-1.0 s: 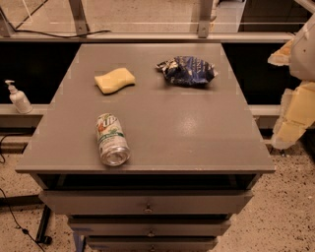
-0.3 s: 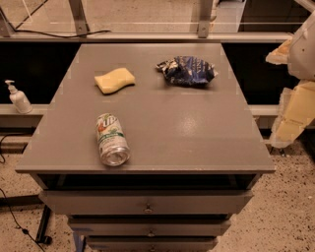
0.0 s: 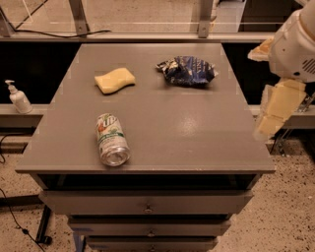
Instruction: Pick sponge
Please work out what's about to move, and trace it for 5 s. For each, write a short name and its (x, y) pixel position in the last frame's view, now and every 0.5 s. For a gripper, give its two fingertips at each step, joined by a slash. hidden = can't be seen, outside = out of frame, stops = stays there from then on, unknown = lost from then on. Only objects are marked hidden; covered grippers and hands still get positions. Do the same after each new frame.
robot gripper: (259, 137)/(249, 56) (225, 126)/(214, 55) (207, 118)/(196, 51) (196, 110)/(186, 45) (180, 97)/(174, 34) (161, 84)/(160, 24) (146, 84)/(147, 31) (135, 87)/(139, 40) (129, 89)/(135, 45) (123, 86)/(127, 55) (122, 82)/(124, 66)

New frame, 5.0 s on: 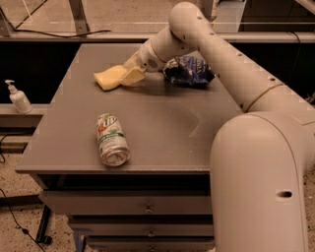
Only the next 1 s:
yellow sponge: (113, 77) (115, 76) (117, 66)
robot gripper: (122, 82)/(124, 66) (124, 80)/(126, 67) (127, 72)/(127, 58)

